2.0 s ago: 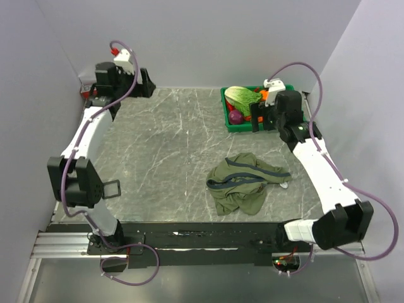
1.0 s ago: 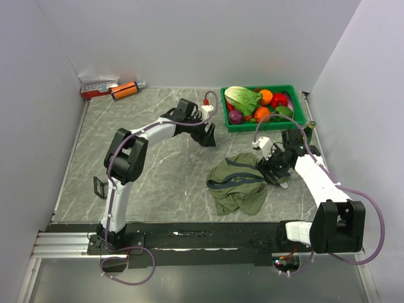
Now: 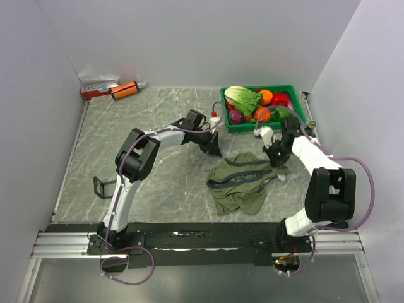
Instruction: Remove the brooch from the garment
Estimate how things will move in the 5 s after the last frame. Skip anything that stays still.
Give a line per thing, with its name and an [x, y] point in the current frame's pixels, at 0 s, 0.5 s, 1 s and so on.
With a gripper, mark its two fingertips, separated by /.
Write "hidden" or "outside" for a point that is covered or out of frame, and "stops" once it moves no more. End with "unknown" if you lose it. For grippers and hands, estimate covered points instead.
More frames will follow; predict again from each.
olive green printed tank top: [243, 182] [241, 177] [241, 178] [240, 179] [236, 175] [218, 168] [211, 174] [211, 174] [209, 155] [205, 119] [198, 152]
small round brooch: [282, 177] hidden hidden hidden hidden hidden [182, 152] [182, 152] [175, 131] [162, 93] hidden
robot's left gripper: [221, 156]/[221, 156] [221, 150]/[225, 153] [224, 150]/[228, 154] [236, 144]/[239, 154] [227, 145]/[227, 145] [167, 141]/[167, 141] [155, 151]/[166, 158] [148, 156]/[161, 159] [155, 167]/[156, 167] [128, 96]/[128, 96] [132, 143]/[132, 143]
robot's right gripper: [272, 165]/[272, 165] [255, 133]/[255, 133] [257, 141]/[257, 141] [258, 146]/[258, 146] [252, 132]/[252, 132] [202, 127]/[207, 119] [233, 158]/[244, 148] [249, 168]/[261, 160] [247, 173]/[253, 169] [252, 116]/[252, 116] [245, 181]/[251, 169]

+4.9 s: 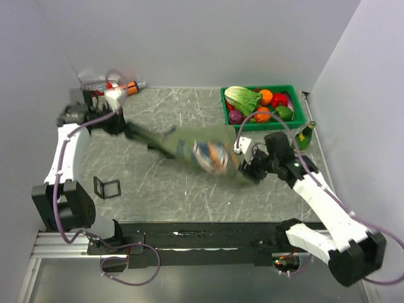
olive green printed tank top: [197, 150] [202, 164] [202, 164] [202, 164] [194, 154] [176, 130] [181, 150] [183, 160] stops
small round brooch: hidden [157, 167] [157, 167] [157, 166] [150, 153] [134, 128] [136, 157] [134, 176] stops
robot's left gripper: [130, 128]/[130, 128] [132, 153]/[132, 153] [133, 154]/[133, 154] [131, 153]/[131, 153] [115, 120]/[115, 120] [93, 76]/[93, 76] [115, 138]/[115, 138] [119, 148]/[119, 148] stops
robot's right gripper: [244, 174]/[249, 162] [240, 148]/[248, 140] [224, 126]/[234, 121] [217, 134]/[220, 132] [228, 108]/[228, 108] [237, 79]/[237, 79] [237, 157]/[240, 151] [240, 167]/[246, 162] [238, 172]/[244, 168] [242, 168]/[249, 165] [245, 171]/[251, 168]

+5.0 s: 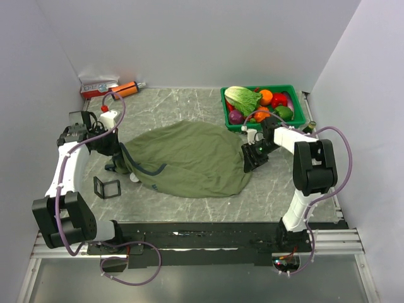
olive green printed tank top: [183, 160] [183, 155] [180, 107] [184, 101] [192, 132] [196, 174] [194, 160] stops
small round brooch: [134, 177] [137, 165] [125, 98] [115, 89] [110, 121] [137, 144] [147, 131] [148, 134] stops
robot's left gripper: [122, 150]/[122, 150] [119, 138]/[119, 138] [88, 73]/[88, 73] [57, 39]/[57, 39] [60, 69]/[60, 69] [112, 119]/[112, 119] [115, 111]/[121, 111] [98, 109]/[112, 110] [96, 184]/[109, 188] [91, 180]/[105, 182] [96, 188]/[108, 187]
robot's right gripper: [245, 171]/[251, 169] [251, 147]/[251, 147] [268, 64]/[268, 64] [307, 29]/[307, 29] [330, 71]/[330, 71] [265, 111]/[265, 111] [254, 101]/[260, 99] [248, 107]/[259, 101] [243, 156]/[252, 148] [240, 158]/[249, 150] [239, 158]/[247, 150]

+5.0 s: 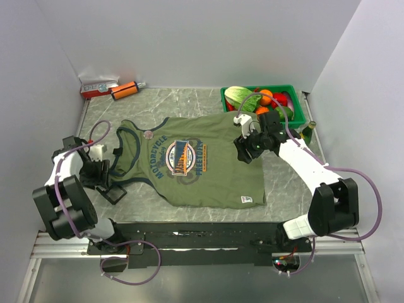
olive green printed tank top: [194, 161] [194, 161] [194, 161] [194, 161] [194, 161] [194, 161] [196, 160] [203, 167] stops
small round brooch: [148, 134] [148, 134] [148, 134] [148, 134] [148, 134] [149, 135] [150, 138] [153, 152] [154, 156] stops
small black hinged display case: [112, 193] [112, 193] [101, 182] [90, 166] [89, 165] [89, 165] [89, 165] [89, 165] [89, 165] hidden hidden
robot's left gripper: [96, 188]/[108, 187] [101, 194]/[109, 193] [90, 181]/[97, 182] [79, 160]/[86, 162] [79, 142]/[89, 145] [127, 151]/[132, 153] [131, 175]/[132, 176] [129, 194]/[130, 195] [140, 140]/[144, 142] [147, 146]/[151, 146] [152, 152]/[156, 151]
robot's right gripper: [239, 158]/[247, 150] [238, 158]/[246, 150] [237, 155]/[245, 147] [237, 155]/[245, 147] [241, 162]/[248, 153] [251, 181]/[257, 171] [264, 181]/[268, 175] [277, 187]/[280, 179] [257, 147]/[262, 138] [231, 143]/[239, 138] [227, 136]/[235, 131]

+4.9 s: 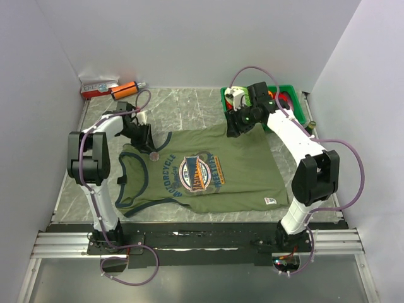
small round brooch: [154, 156] [154, 157] [155, 157] [155, 157] [156, 157] [157, 158] [168, 167] hidden hidden [179, 180] [179, 180]
robot's left gripper: [152, 151]/[155, 150] [151, 154]/[155, 153] [152, 158]/[154, 158] [153, 157]/[155, 157] [153, 155]/[156, 155] [155, 155]/[155, 155] [165, 162]/[165, 162] [178, 175]/[179, 176] [184, 185]/[187, 188] [169, 153]/[174, 155] [168, 164]/[172, 164]
robot's right gripper: [227, 135]/[235, 130] [226, 137]/[234, 132] [225, 139]/[233, 135] [222, 142]/[230, 137] [222, 142]/[230, 137] [222, 143]/[230, 138] [219, 145]/[227, 140] [220, 153]/[227, 148] [219, 155]/[226, 150] [212, 158]/[217, 154] [189, 168]/[190, 167]

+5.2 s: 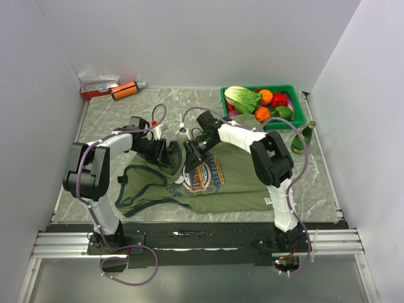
small round brooch: [179, 180] [179, 181] [178, 181] [178, 180] [178, 179] [177, 178] [180, 173] [187, 164] [185, 158] stops
robot's left gripper: [168, 166]/[172, 165] [166, 170]/[169, 169] [166, 170]/[169, 170] [166, 171]/[169, 170] [166, 171]/[169, 170] [166, 171]/[169, 170] [165, 168]/[168, 167] [169, 138]/[172, 137] [186, 147]/[188, 148] [185, 154]/[187, 154] [184, 163]/[184, 163]
robot's right gripper: [185, 172]/[186, 172] [179, 179]/[182, 178] [179, 182]/[185, 182] [180, 181]/[183, 181] [176, 178]/[183, 178] [178, 177]/[179, 177] [179, 174]/[179, 174] [191, 160]/[191, 160] stops

